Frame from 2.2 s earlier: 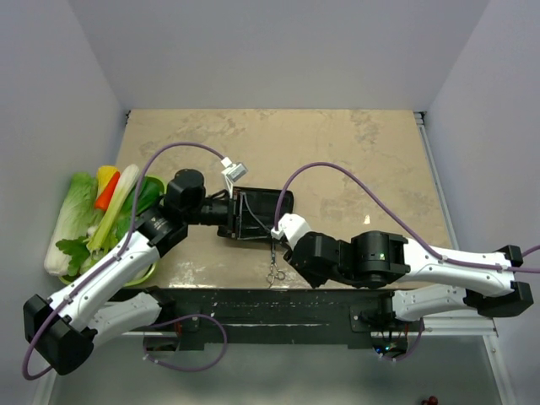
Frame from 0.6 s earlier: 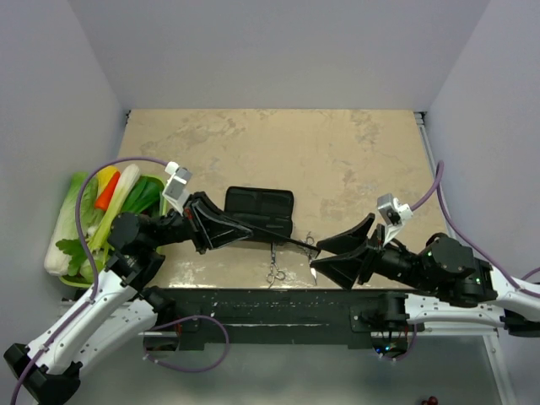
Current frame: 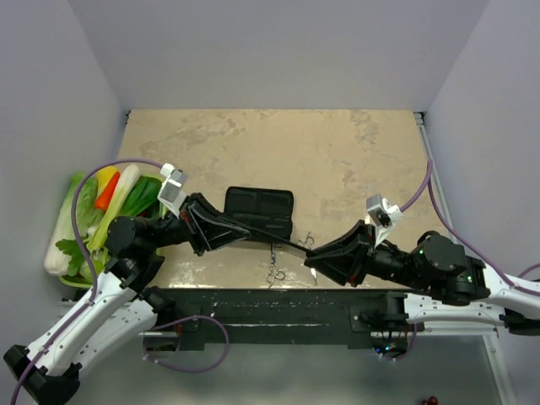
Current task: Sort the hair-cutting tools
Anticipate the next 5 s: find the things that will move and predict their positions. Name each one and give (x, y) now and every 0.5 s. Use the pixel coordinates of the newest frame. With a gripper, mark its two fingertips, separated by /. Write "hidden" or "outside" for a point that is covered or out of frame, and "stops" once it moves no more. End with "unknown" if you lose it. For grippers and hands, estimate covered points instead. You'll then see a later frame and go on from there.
black comb: (276, 237) (277, 220) (277, 203) (291, 183) (294, 187) (289, 202) (286, 207) (285, 209) stops
robot's left gripper: (251, 229)/(251, 229) (253, 224)/(253, 225) (219, 188)/(243, 195) (226, 189)/(254, 191) (231, 207)/(257, 209) (230, 222)/(255, 222) (233, 222)/(257, 222) (232, 224)/(256, 223) (227, 226)/(251, 226) stops
robot's right gripper: (302, 261)/(304, 254) (303, 251)/(303, 251) (302, 225)/(302, 225) (301, 194)/(301, 194) (310, 190)/(310, 190) (302, 206)/(303, 205) (300, 212)/(301, 212) (303, 212)/(303, 212) (303, 212)/(304, 212) (305, 218)/(306, 218) (306, 219)/(306, 219)

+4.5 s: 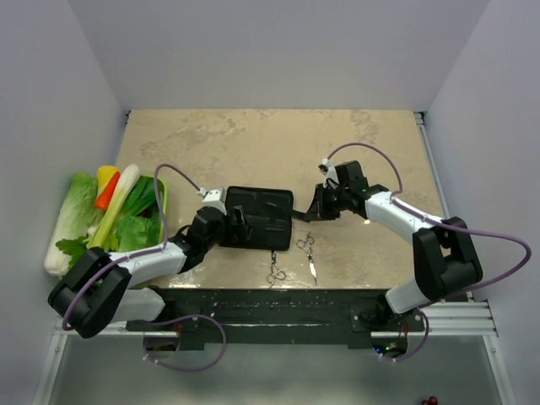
black comb: (286, 211) (285, 213) (284, 214) (282, 216) stops
robot's left gripper: (225, 227)/(250, 226) (224, 227)/(249, 226) (223, 227)/(248, 226) (223, 227)/(248, 226) (222, 227)/(247, 225) (221, 227)/(246, 226) (221, 228)/(246, 226) (227, 225)/(252, 225) (266, 189)/(288, 194) (270, 197)/(291, 202) (273, 201)/(293, 206)
robot's right gripper: (306, 219)/(306, 219) (306, 220)/(306, 220) (303, 227)/(304, 227) (296, 238)/(296, 238) (296, 239)/(296, 239) (296, 240)/(296, 240) (292, 244)/(292, 244) (293, 243)/(293, 243) stops

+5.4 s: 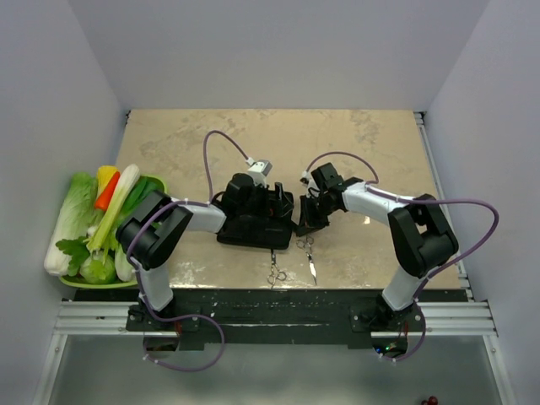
black comb: (282, 218) (283, 214) (284, 208) (285, 190) (289, 179) (296, 182) (304, 184) (303, 212) (298, 238) (293, 236) (288, 234)
robot's left gripper: (272, 201)/(292, 206) (272, 201)/(292, 207) (271, 200)/(291, 206) (271, 200)/(291, 205) (270, 203)/(290, 208) (262, 207)/(284, 212) (269, 199)/(286, 207) (269, 205)/(275, 223) (264, 223)/(262, 243) (264, 230)/(261, 246) (265, 233)/(264, 238)
robot's right gripper: (299, 233)/(299, 233) (301, 226)/(301, 226) (303, 218)/(303, 218) (303, 206)/(305, 206) (296, 193)/(296, 193) (310, 196)/(311, 196) (324, 208)/(324, 208) (335, 242)/(335, 242) (333, 262)/(333, 262) (325, 254)/(325, 254) (322, 254)/(322, 254)

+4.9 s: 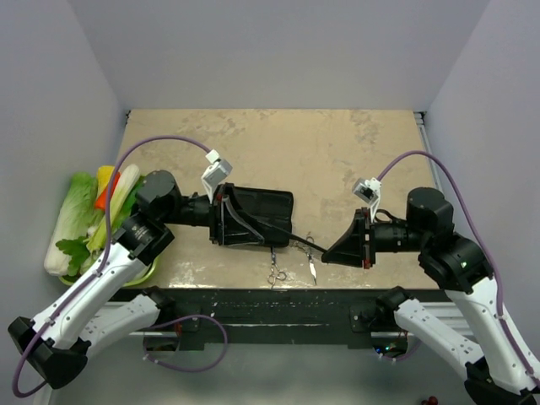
black comb: (289, 235) (283, 228) (278, 222) (273, 214) (273, 208) (273, 202) (281, 180) (291, 168) (292, 189) (289, 206) (289, 206)
robot's left gripper: (265, 232)/(264, 239) (265, 230)/(265, 230) (245, 225)/(245, 225) (241, 219)/(241, 219) (242, 215)/(242, 215) (244, 213)/(244, 213) (247, 198)/(249, 216) (223, 186)/(245, 195) (231, 218)/(255, 221) (231, 227)/(254, 228) (231, 231)/(254, 231)
robot's right gripper: (322, 255)/(322, 254) (318, 262)/(322, 246) (328, 257)/(329, 228) (321, 227)/(312, 198) (324, 227)/(315, 204) (308, 212)/(306, 205) (304, 193)/(304, 193) (312, 168)/(312, 168) (311, 191)/(311, 191) (310, 206)/(310, 206) (309, 202)/(309, 202)

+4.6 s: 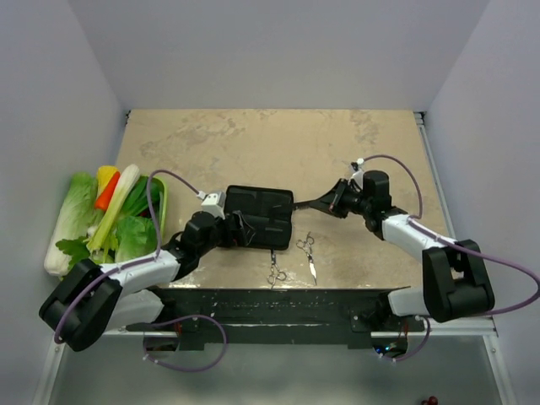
black comb: (289, 207) (288, 206) (287, 206) (286, 206) (284, 206) (283, 207) (283, 208) (282, 210) (282, 213) (283, 218) (283, 218)
robot's right gripper: (311, 204)/(311, 204) (309, 203)/(309, 203) (305, 207)/(306, 207) (308, 204)/(308, 205) (303, 208)/(303, 208) (302, 208)/(302, 208) (302, 213)/(302, 213) (301, 216)/(301, 216) (300, 223)/(300, 223) (299, 232)/(299, 232) (300, 234)/(300, 234)

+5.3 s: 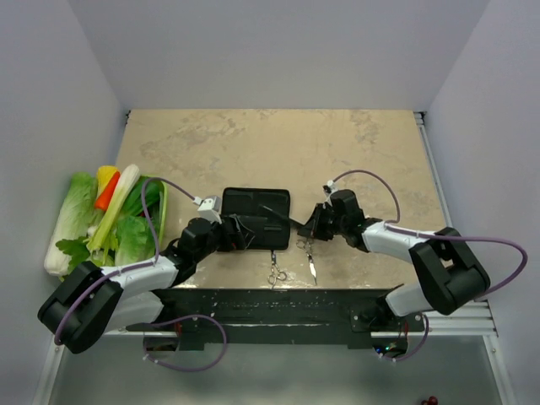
black comb: (282, 217) (276, 209) (288, 198) (296, 186) (306, 219) (304, 245) (302, 250) (296, 226) (271, 177) (287, 161) (306, 158)
black zip tool case: (255, 219) (255, 219) (255, 218) (255, 218) (255, 219) (255, 221) (257, 223) (256, 222) (251, 206) (259, 197) (262, 191)
robot's left gripper: (231, 233)/(253, 233) (231, 233)/(253, 233) (232, 227)/(255, 227) (246, 172)/(272, 173) (253, 174)/(278, 178) (238, 182)/(262, 184) (225, 200)/(251, 200) (217, 215)/(243, 213) (221, 225)/(245, 221) (262, 224)/(285, 222) (256, 213)/(281, 214)
robot's right gripper: (299, 233)/(299, 233) (294, 222)/(294, 222) (303, 214)/(303, 214) (314, 199)/(315, 199) (329, 228)/(329, 228) (326, 257)/(326, 257) (323, 264)/(323, 264) (317, 237)/(317, 237) (282, 182)/(282, 182) (305, 141)/(305, 141) (317, 170)/(317, 170)

